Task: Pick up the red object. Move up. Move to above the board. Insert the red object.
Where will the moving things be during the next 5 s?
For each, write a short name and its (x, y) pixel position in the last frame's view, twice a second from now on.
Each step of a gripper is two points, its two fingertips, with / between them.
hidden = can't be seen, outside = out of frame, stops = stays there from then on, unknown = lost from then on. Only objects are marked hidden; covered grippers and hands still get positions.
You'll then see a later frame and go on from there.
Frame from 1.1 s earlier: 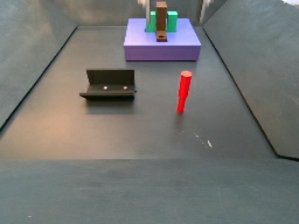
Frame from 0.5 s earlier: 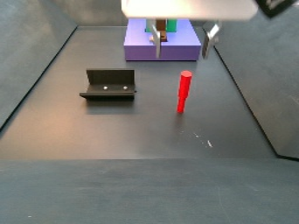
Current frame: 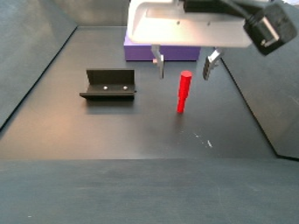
red peg: (184, 91) (182, 91) (185, 90) (185, 91) (186, 83) (186, 75) (198, 15) hidden hidden hidden hidden
gripper: (161, 76)/(202, 78) (168, 84)/(193, 85) (174, 83)/(192, 84) (175, 83)/(193, 84) (173, 87)/(191, 88) (174, 65)/(194, 66) outside outside outside outside outside

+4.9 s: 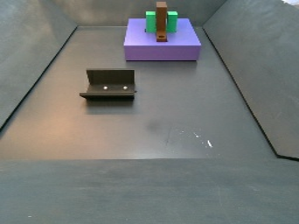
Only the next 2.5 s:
red peg: hidden hidden (164, 2) (164, 9) (164, 21) (164, 29)
gripper: outside outside outside outside (157, 14)/(169, 15) (156, 25)/(169, 26)

